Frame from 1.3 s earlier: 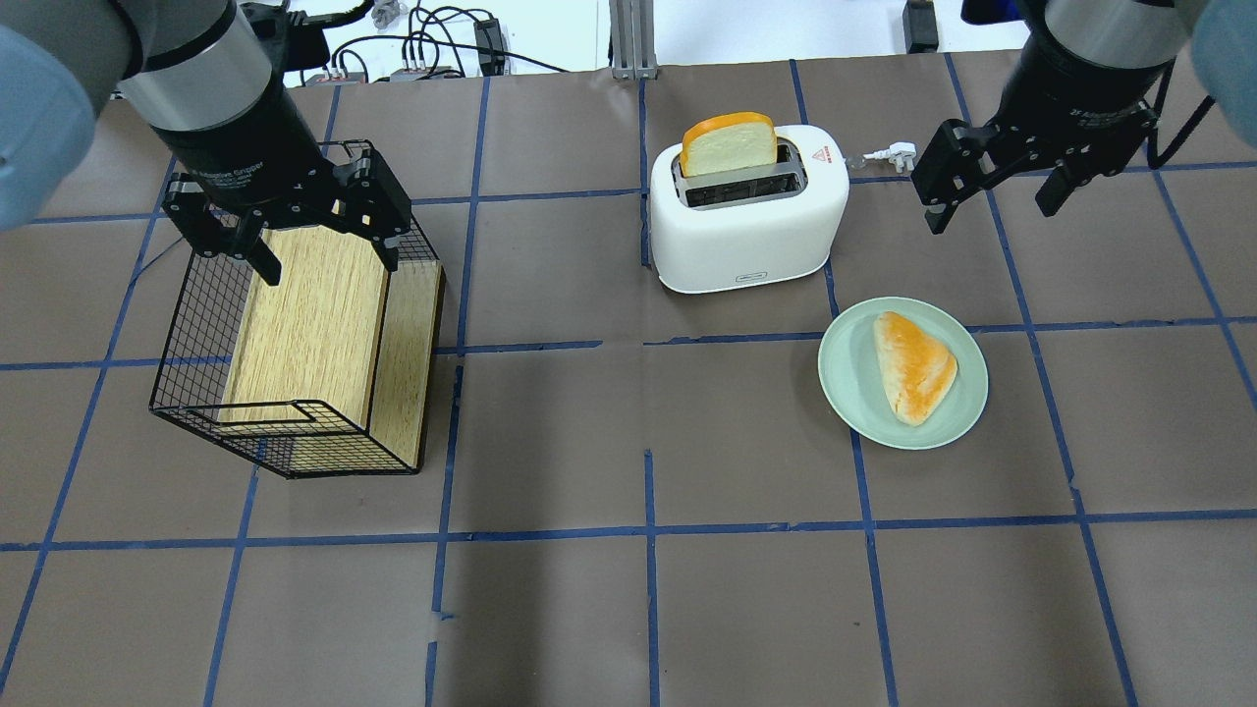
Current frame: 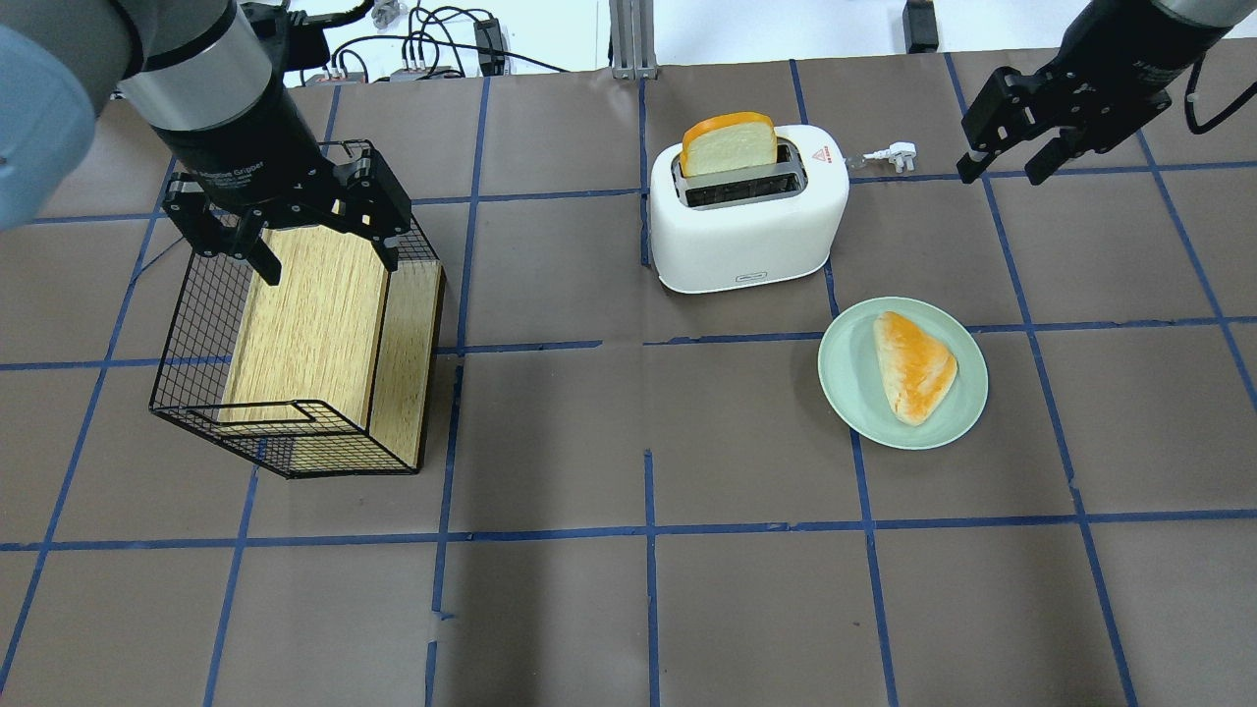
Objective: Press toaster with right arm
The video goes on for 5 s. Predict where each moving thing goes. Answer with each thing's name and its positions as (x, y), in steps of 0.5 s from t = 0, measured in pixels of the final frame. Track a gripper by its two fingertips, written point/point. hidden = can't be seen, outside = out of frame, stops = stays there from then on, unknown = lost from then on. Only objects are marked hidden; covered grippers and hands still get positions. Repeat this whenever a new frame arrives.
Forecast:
robot's right gripper: (961, 172)/(1032, 174) (945, 131)/(951, 132) (894, 132)/(894, 132) (873, 150)/(873, 151) (857, 158)/(858, 158) (853, 167)/(853, 167) (851, 174)/(852, 175) (850, 177)/(850, 177) (849, 179)/(849, 179) (848, 179)/(848, 179) (867, 162)/(880, 166)

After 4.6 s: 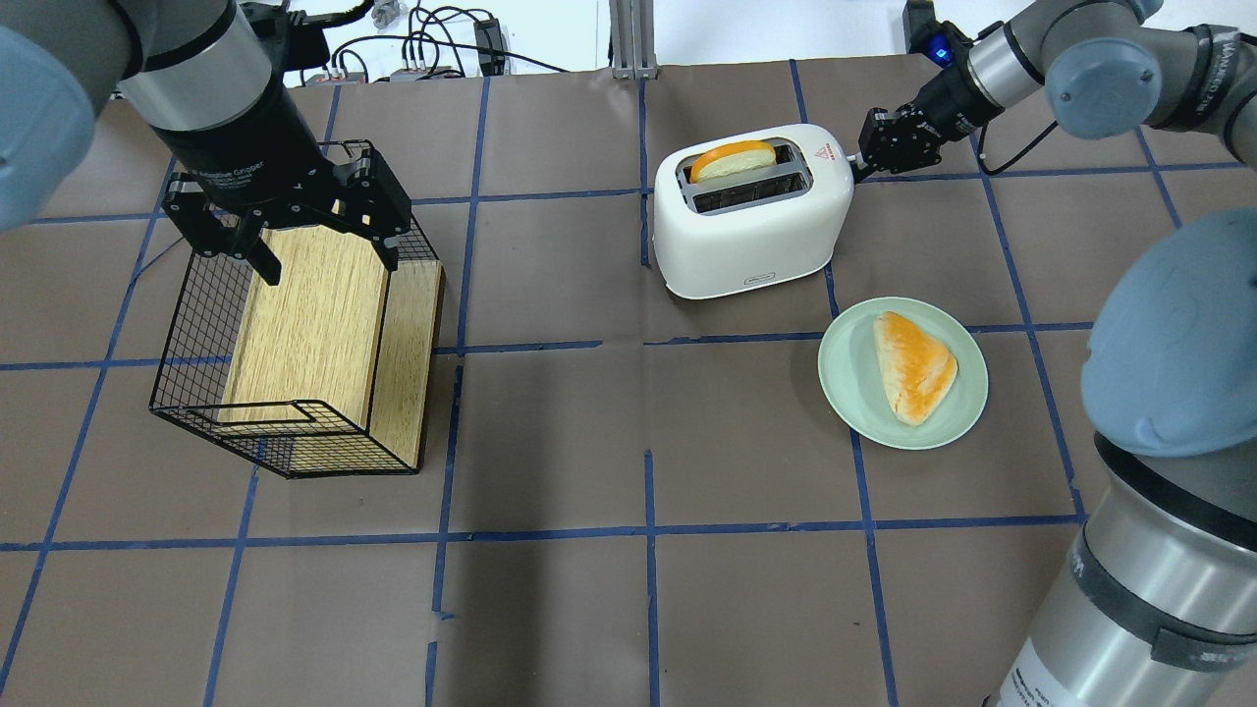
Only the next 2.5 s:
robot's right gripper: (848, 178)/(849, 178) (874, 152)/(904, 155) (888, 123)/(965, 102) (925, 118)/(1023, 97) (933, 190)/(1037, 173) (934, 222)/(1038, 203)

